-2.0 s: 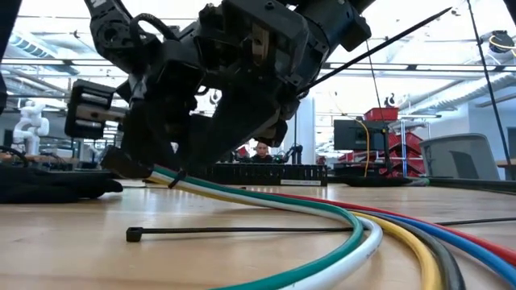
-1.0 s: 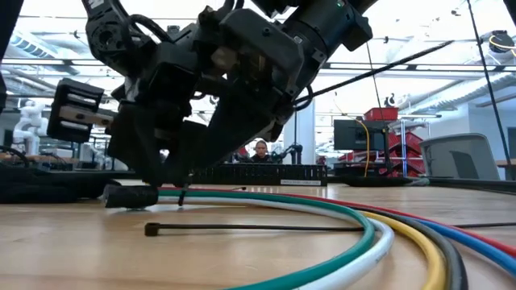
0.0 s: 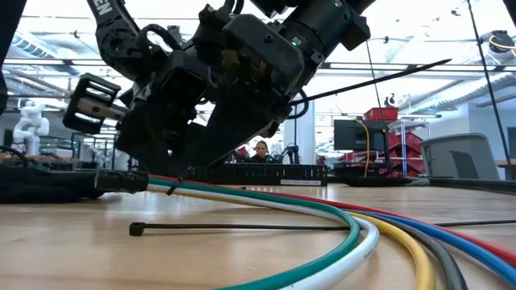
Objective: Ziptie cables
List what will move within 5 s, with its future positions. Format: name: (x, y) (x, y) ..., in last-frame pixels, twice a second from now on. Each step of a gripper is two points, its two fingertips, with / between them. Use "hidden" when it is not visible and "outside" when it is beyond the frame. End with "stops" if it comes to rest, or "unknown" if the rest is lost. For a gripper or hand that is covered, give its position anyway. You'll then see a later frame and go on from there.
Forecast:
multicolored cable bundle: (343, 221) (350, 222) (355, 222) (364, 224) (368, 224) (373, 222) (351, 221) (328, 220) (306, 220) (286, 225) (266, 229)
black zip tie: (297, 102) (301, 105) (302, 106) (304, 105) (304, 106) (310, 101) (304, 95) (299, 88) (292, 82) (278, 83) (265, 82)
black zip tie: (329, 228) (336, 229) (341, 230) (348, 230) (352, 230) (359, 230) (350, 226) (341, 222) (333, 218) (331, 216) (327, 215)
robot's left gripper: (186, 177)/(168, 173) (187, 187)/(168, 183) (193, 192)/(175, 188) (191, 215)/(179, 213) (187, 206)/(186, 206) (193, 212)/(193, 212) (191, 214)/(191, 214) (167, 194)/(167, 194) (163, 166)/(163, 166) (180, 140)/(180, 140) (192, 181)/(192, 181)
robot's right gripper: (198, 164)/(198, 164) (199, 165)/(199, 165) (199, 165)/(199, 165) (198, 165)/(198, 165) (199, 166)/(199, 166) (204, 159)/(204, 159) (208, 138)/(208, 138) (213, 141)/(213, 141) (220, 159)/(220, 159) (206, 161)/(206, 161) (192, 145)/(192, 145)

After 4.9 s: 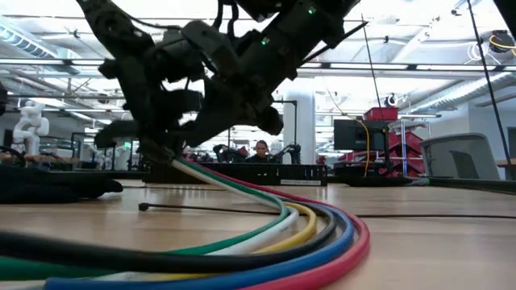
multicolored cable bundle: (269, 230) (255, 225) (235, 213) (255, 224) (268, 231) (259, 227) (248, 215) (242, 207) (243, 203) (243, 200) (262, 205)
black zip tie: (267, 84) (256, 73) (250, 52) (257, 86) (259, 109) (241, 77) (226, 41) (216, 25) (210, 22) (204, 19) (216, 35)
black zip tie: (329, 215) (317, 214) (310, 213) (322, 215) (327, 216) (314, 215) (299, 215) (283, 215) (270, 215) (256, 215) (266, 217)
robot's left gripper: (180, 181)/(180, 181) (228, 154)/(228, 154) (237, 133)/(237, 133) (218, 157)/(218, 157) (208, 167)/(208, 167) (230, 173)/(230, 173) (252, 193)/(252, 193) (244, 200)/(244, 200) (233, 176)/(233, 176) (251, 148)/(251, 148) (249, 154)/(249, 154)
robot's right gripper: (192, 146)/(192, 146) (178, 128)/(178, 128) (170, 109)/(170, 109) (183, 133)/(183, 133) (191, 194)/(191, 194) (148, 140)/(148, 140) (140, 103)/(140, 103) (134, 68)/(134, 68) (135, 68)/(135, 68) (144, 72)/(144, 72) (139, 140)/(139, 140)

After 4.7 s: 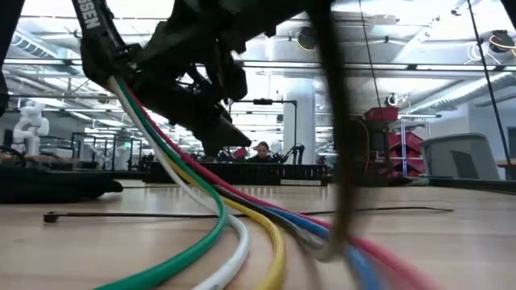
multicolored cable bundle: (244, 199) (274, 209) (304, 218) (320, 224) stops
black zip tie: (202, 18) (225, 47) (248, 77) (259, 94) stops
black zip tie: (250, 215) (277, 218) (305, 221) (320, 223) stops
robot's left gripper: (249, 141)/(249, 141) (240, 168)/(240, 168) (228, 184)/(228, 184) (232, 181)/(232, 181) (237, 135)/(237, 135) (270, 68)/(270, 68) (294, 45)/(294, 45) (312, 46)/(312, 46) (329, 34)/(329, 34) (344, 32)/(344, 32) (327, 54)/(327, 54)
robot's right gripper: (142, 85)/(142, 85) (144, 164)/(144, 164) (199, 210)/(202, 211) (176, 201)/(206, 213) (179, 115)/(206, 140) (215, 15)/(230, 42) outside outside outside outside outside

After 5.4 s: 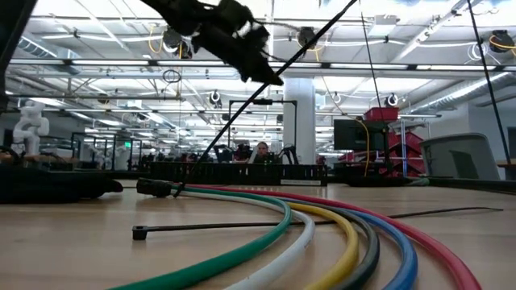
multicolored cable bundle: (320, 224) (320, 224) (320, 224) (320, 224) (321, 224) (321, 224) (315, 224) (280, 217) (231, 190) (214, 180) (208, 173)
black zip tie: (258, 92) (258, 92) (258, 92) (258, 92) (261, 93) (261, 91) (251, 87) (212, 64) (208, 34) (183, 65) (147, 106)
black zip tie: (320, 223) (320, 223) (320, 223) (320, 223) (320, 223) (320, 223) (314, 222) (299, 218) (331, 213) (318, 219) (313, 226)
robot's left gripper: (281, 84)/(281, 84) (191, 96)/(191, 95) (150, 158)/(145, 156) (178, 152)/(158, 146) (171, 178)/(152, 174) (168, 196)/(149, 191) (157, 218)/(146, 219) (189, 154)/(186, 154) (203, 84)/(201, 85) (187, 59)/(184, 59) (212, 69)/(209, 71)
robot's right gripper: outside (338, 20)/(349, 43) (307, 63)/(327, 110) (329, 99)/(346, 132) (343, 125)/(360, 144) (347, 129)/(363, 146) (349, 129)/(365, 147) (326, 119)/(350, 138) (280, 71)/(307, 93) (256, 76)/(262, 109) (216, 84)/(225, 120)

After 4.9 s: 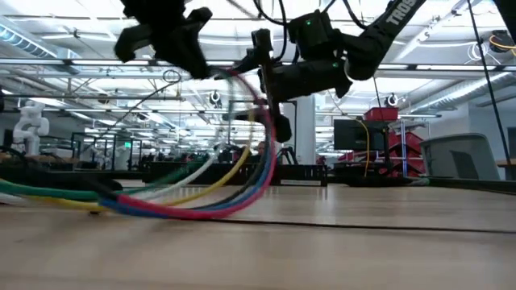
multicolored cable bundle: (207, 174) (211, 167) (220, 162) (214, 165) (215, 164) (214, 165) (213, 165) (210, 166) (200, 158) (200, 148) (203, 139)
black zip tie: (139, 104) (177, 114) (181, 119) (170, 126) (176, 126) (171, 128) (168, 126) (175, 124) (180, 105) (181, 104) (177, 103)
black zip tie: (312, 225) (314, 231) (321, 232) (310, 246) (318, 241) (318, 239) (318, 239) (318, 240) (315, 235) (308, 232) (289, 230)
robot's left gripper: (206, 76)/(203, 78) (210, 73)/(207, 75) (217, 69)/(215, 71) (212, 72)/(209, 74) (216, 69)/(213, 71) (211, 73)/(209, 75) (211, 73)/(209, 75) (211, 74)/(209, 76) (203, 59)/(201, 60) (193, 48)/(192, 50) (194, 51)/(193, 52)
robot's right gripper: (215, 80)/(225, 116) (214, 58)/(218, 96) (211, 54)/(214, 94) (212, 54)/(215, 89) (211, 57)/(213, 84) (212, 57)/(213, 77) (212, 58)/(212, 73) (212, 60)/(212, 69) (211, 52)/(211, 59) (210, 48)/(210, 56) (212, 43)/(213, 69)

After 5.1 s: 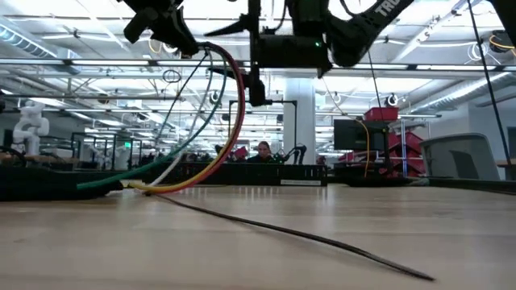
multicolored cable bundle: (203, 138) (207, 139) (198, 136) (202, 137) (207, 138) (212, 139) (216, 141) (222, 141) stops
black zip tie: (175, 101) (173, 97) (179, 100) (181, 103) (183, 106) (185, 110) (185, 110) (193, 110) (196, 109) stops
black zip tie: (282, 230) (258, 225) (274, 230) (284, 231) (293, 233) (303, 235) stops
robot's left gripper: (195, 51)/(194, 53) (193, 54)/(192, 55) (190, 56)/(189, 58) (184, 59)/(183, 61) (181, 59)/(180, 61) (188, 53)/(187, 54) (189, 57)/(188, 59) (195, 55)/(194, 56) (201, 53)/(200, 54) stops
robot's right gripper: (207, 38)/(209, 68) (200, 36)/(204, 71) (197, 17)/(200, 62) (252, 138)/(271, 160) (223, 87)/(239, 110) (221, 57)/(233, 83) (216, 30)/(224, 62) (210, 43)/(222, 71) (201, 37)/(212, 66) (204, 42)/(212, 62) (204, 40)/(209, 54)

